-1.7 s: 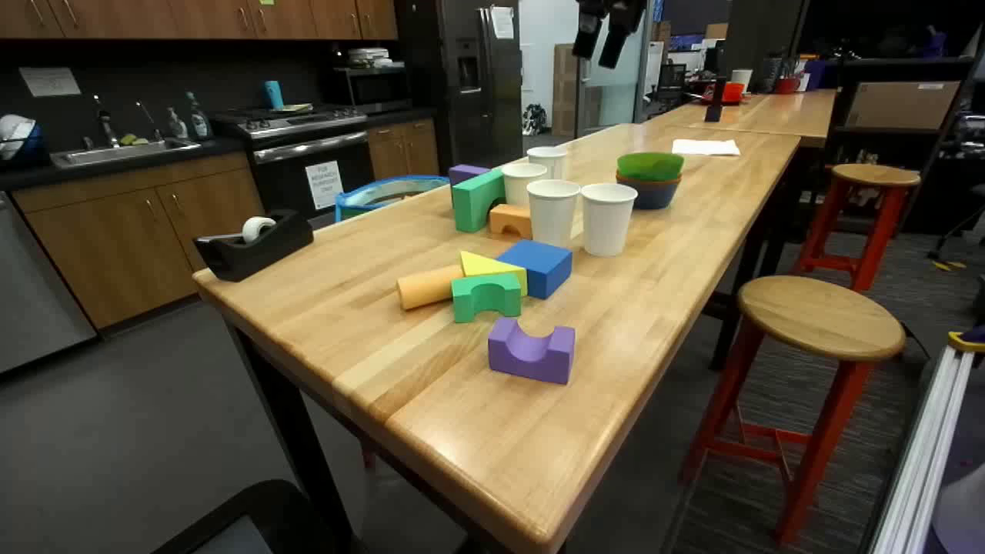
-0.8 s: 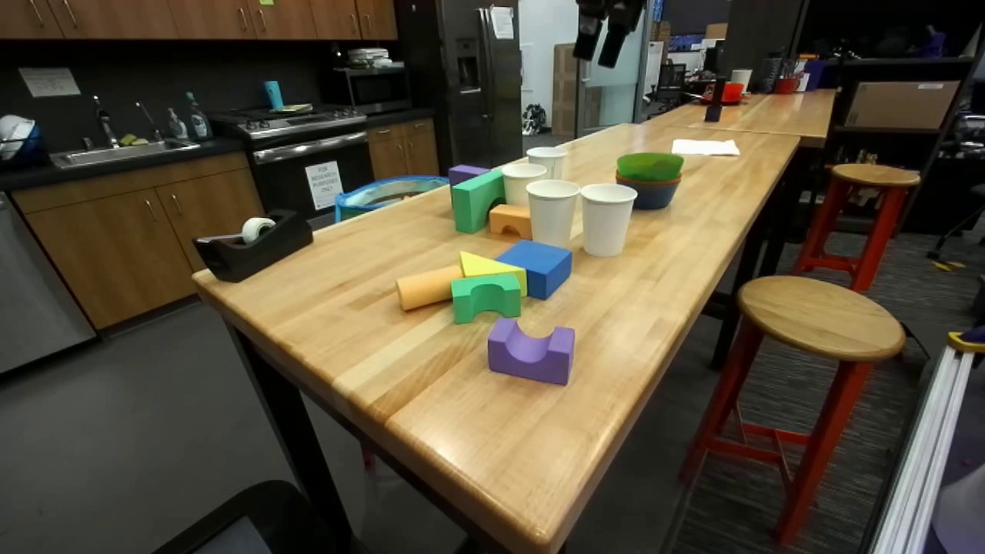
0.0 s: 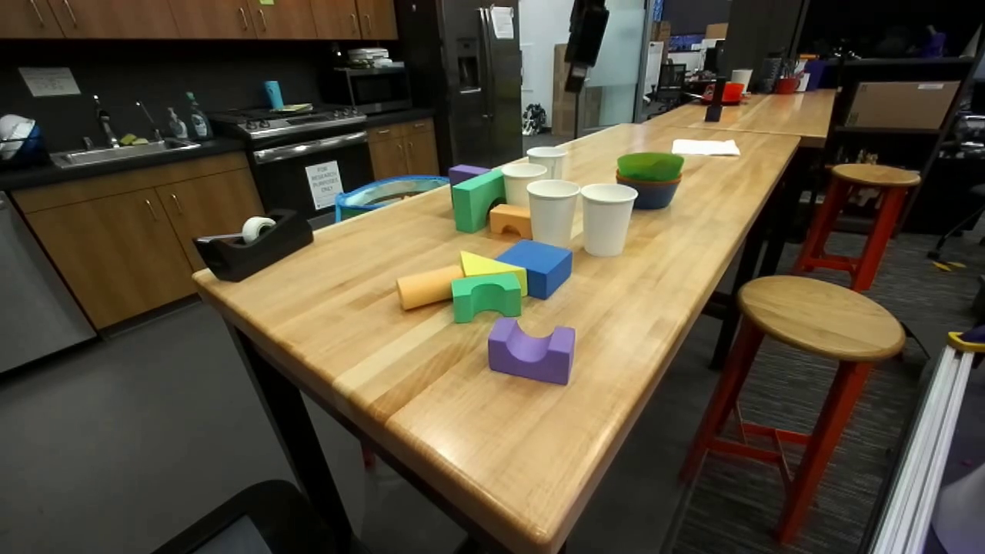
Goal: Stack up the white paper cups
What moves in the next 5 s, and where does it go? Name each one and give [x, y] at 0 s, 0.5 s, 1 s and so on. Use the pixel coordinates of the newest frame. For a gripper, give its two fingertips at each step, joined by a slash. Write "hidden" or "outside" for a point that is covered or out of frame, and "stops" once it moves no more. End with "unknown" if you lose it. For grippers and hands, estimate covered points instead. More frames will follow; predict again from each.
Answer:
gripper: [570, 64]/[572, 92] [568, 71]/[571, 99] [573, 88]/[599, 107] [565, 103]/[595, 115] [562, 120]/[579, 134] [555, 127]/[568, 143] [547, 138]/[568, 152] [557, 141]/[577, 153] [551, 150]/[567, 160] [548, 154]/[562, 163] [547, 158]/[561, 166]

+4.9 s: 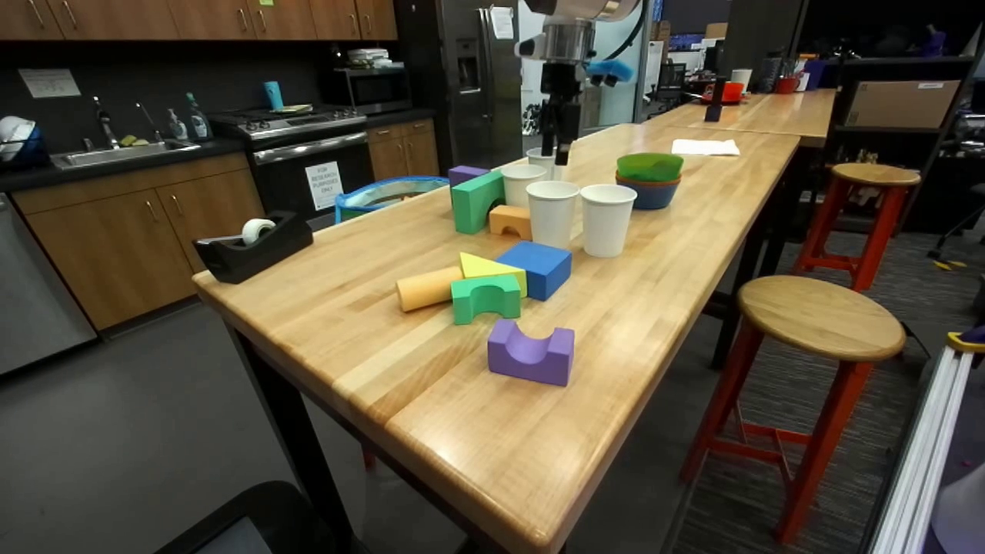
white paper cup with printed label: [546, 172] [545, 172] [544, 172] [546, 158] [551, 134] [583, 101] [632, 97] [640, 109] [634, 124] [627, 137] [616, 147]
gripper: [547, 157]/[561, 165] [546, 168]/[557, 175] [548, 175]/[551, 177] [546, 168]/[547, 168] [550, 139]/[551, 140] [587, 100]/[587, 100] [645, 95]/[646, 95] [675, 113]/[676, 114] [665, 123]/[667, 124] [649, 139]/[651, 140] [638, 149]/[640, 149]

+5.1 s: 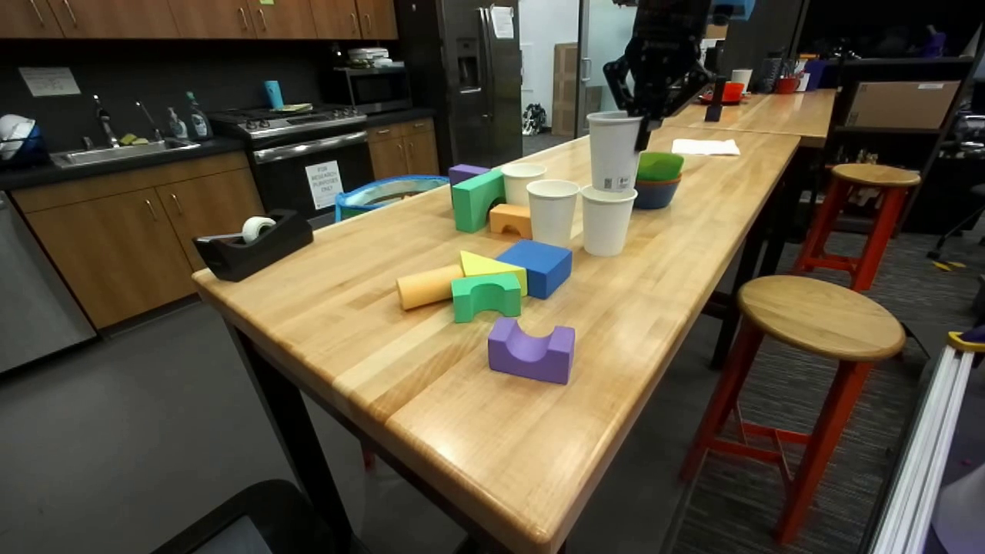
white paper cup with printed label: [614, 149] [613, 159] [611, 180] [609, 202] [608, 212] stops
gripper: [636, 152]/[638, 152] [634, 161]/[636, 162] [633, 162]/[635, 163] [621, 160]/[644, 165] [605, 149]/[659, 160] [584, 142]/[641, 159] [551, 145]/[597, 170] [538, 165]/[575, 193] [536, 173]/[566, 198] [538, 177]/[565, 201] [543, 186]/[568, 209]

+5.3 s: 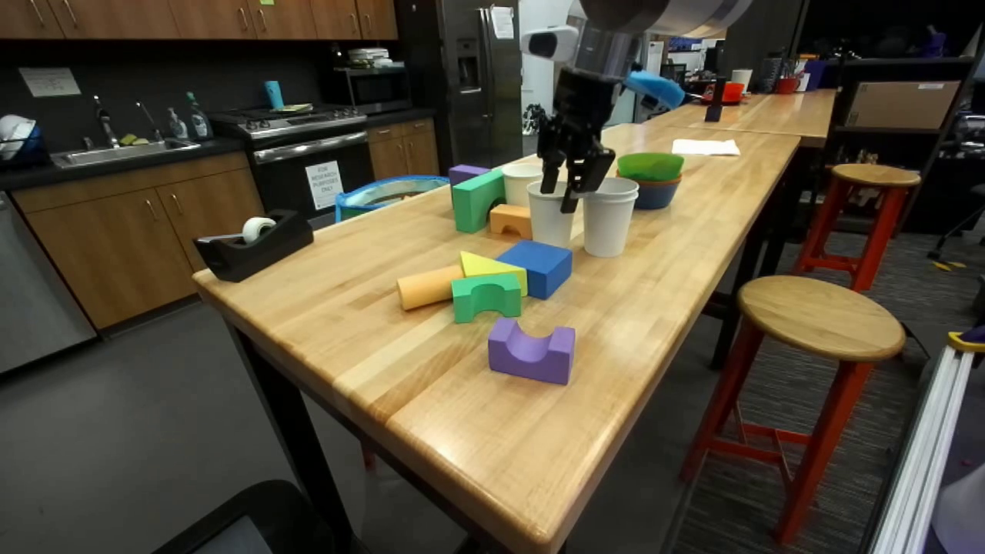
white paper cup: [552, 212] [548, 211] [548, 208] [569, 171] [590, 135] [609, 110] [618, 130] [617, 154] [614, 155] [614, 166] [615, 199]
gripper: [546, 193]/[567, 212] [559, 208]/[560, 210] [560, 207]/[561, 208] [554, 169]/[555, 170] [583, 113]/[585, 114] [632, 99]/[634, 100] [638, 121]/[640, 122] [635, 143]/[637, 143] [632, 144]/[634, 144] [631, 151]/[634, 152] [618, 151]/[648, 159]

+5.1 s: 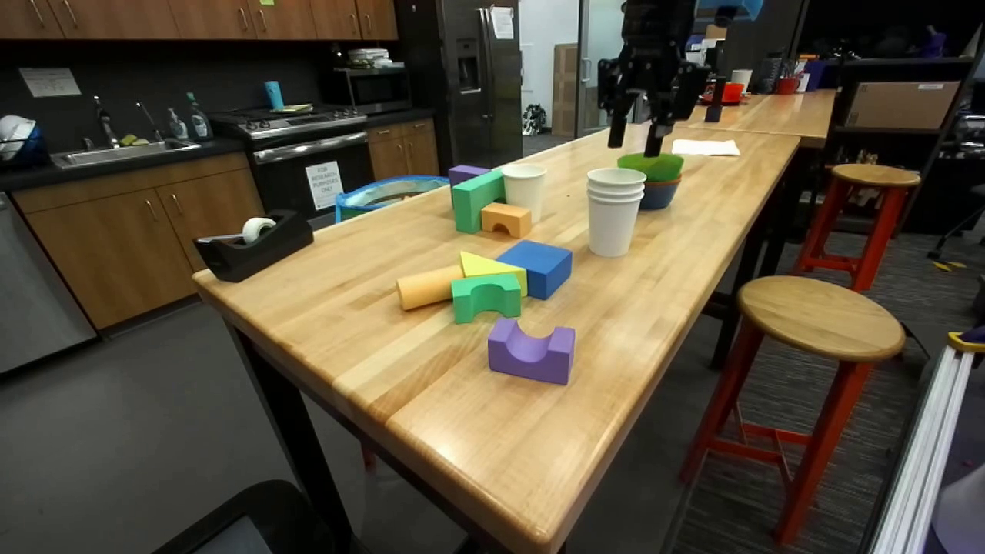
gripper: [616, 149]/[649, 158] [596, 117]/[648, 132] [584, 106]/[632, 125] [580, 109]/[630, 128] [553, 125]/[603, 144] [517, 122]/[565, 141] [528, 136]/[581, 146] [535, 136]/[588, 144] [523, 136]/[575, 146] [518, 143]/[571, 154] [526, 148]/[578, 158]

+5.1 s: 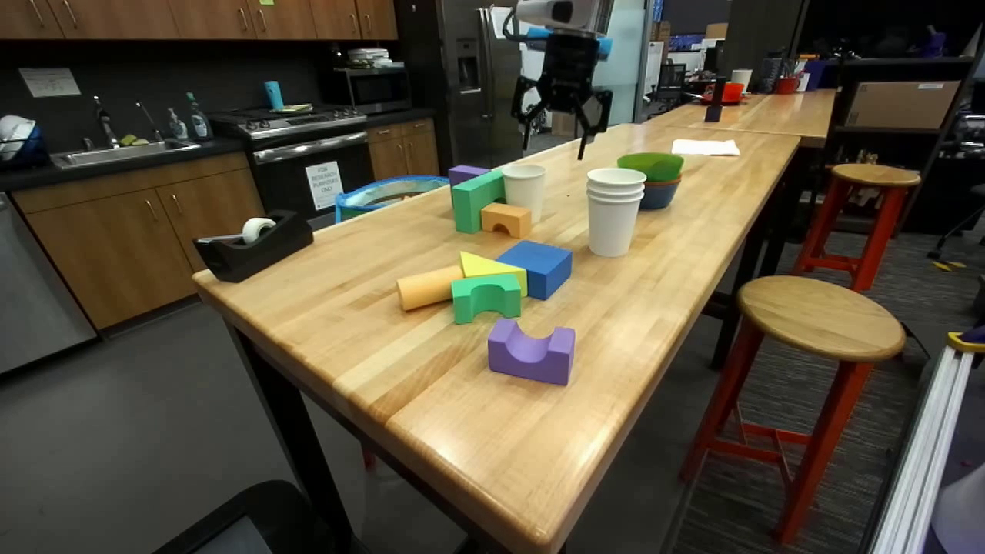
white paper cup: [525, 192] [525, 192] [521, 191] [516, 188] [514, 170] [525, 140] [556, 128] [587, 115] [613, 119] [619, 130] [620, 132]
gripper: [527, 150]/[577, 159] [520, 168]/[566, 177] [524, 180]/[550, 185] [534, 180]/[535, 180] [532, 169]/[533, 170] [541, 117]/[543, 117] [582, 77]/[584, 78] [621, 66]/[623, 67] [643, 103]/[646, 103] [649, 113]/[652, 113] [649, 121]/[651, 122]

